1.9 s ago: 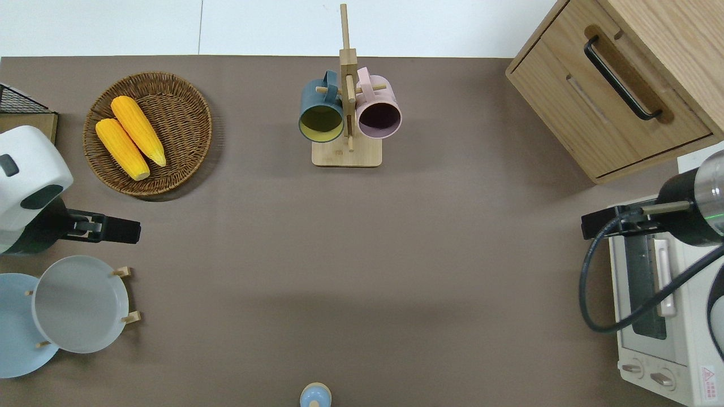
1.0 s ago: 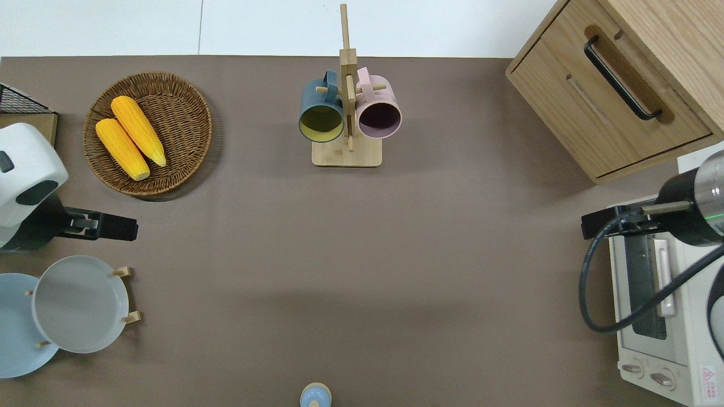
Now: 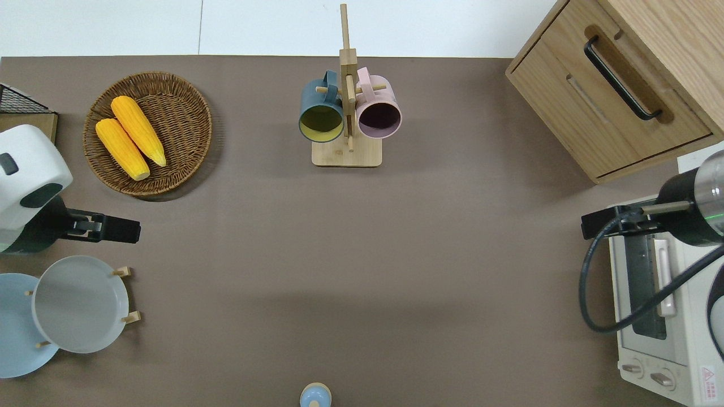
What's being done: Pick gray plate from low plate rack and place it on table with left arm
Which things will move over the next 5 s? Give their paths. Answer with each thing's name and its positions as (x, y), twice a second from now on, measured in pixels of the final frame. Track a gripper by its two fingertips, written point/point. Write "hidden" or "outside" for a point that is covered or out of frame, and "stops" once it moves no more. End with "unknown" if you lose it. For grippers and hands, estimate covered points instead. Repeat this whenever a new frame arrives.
left gripper: (139, 232)/(131, 232) (111, 236)/(105, 235) (74, 240)/(69, 239) outside outside outside (56, 284)/(56, 281) (71, 291)/(74, 287) (71, 295)/(77, 292) (62, 296)/(68, 294) (61, 298)/(67, 296)

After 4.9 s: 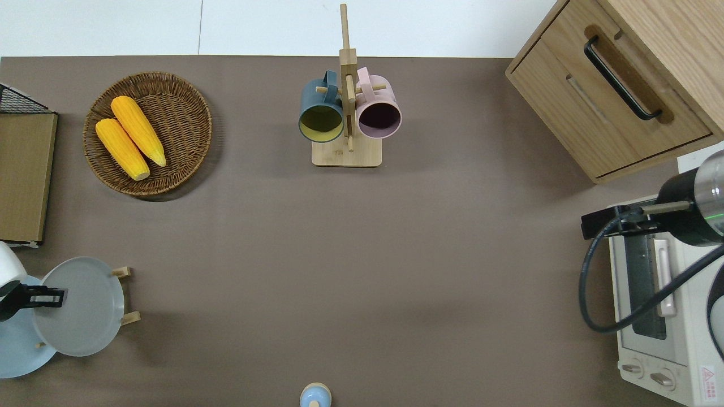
gray plate: (78, 306) (76, 314) (73, 327) (70, 342) (94, 340) (120, 338) (142, 334) (170, 330) (188, 325) (200, 322) (206, 321)
left gripper: (61, 297)/(67, 295) (63, 302)/(69, 299) (60, 313)/(66, 310) (57, 325)/(62, 321) (81, 322)/(86, 318) (107, 318)/(110, 314) (129, 314)/(132, 311) (157, 311)/(159, 308) (176, 308)/(178, 306) (189, 306)/(191, 303) (196, 304)/(197, 303)

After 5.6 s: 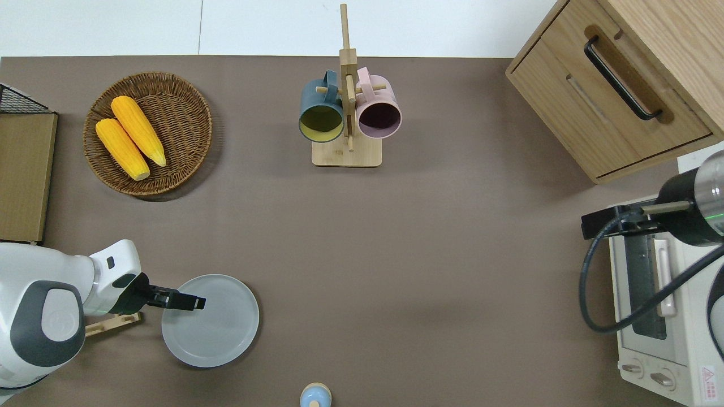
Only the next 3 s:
left gripper: (204, 303)/(201, 302) (168, 281)/(164, 280) (135, 261)/(129, 261) (118, 263)/(112, 264) (102, 265)/(95, 266) (94, 264)/(87, 266) (101, 260)/(94, 262)

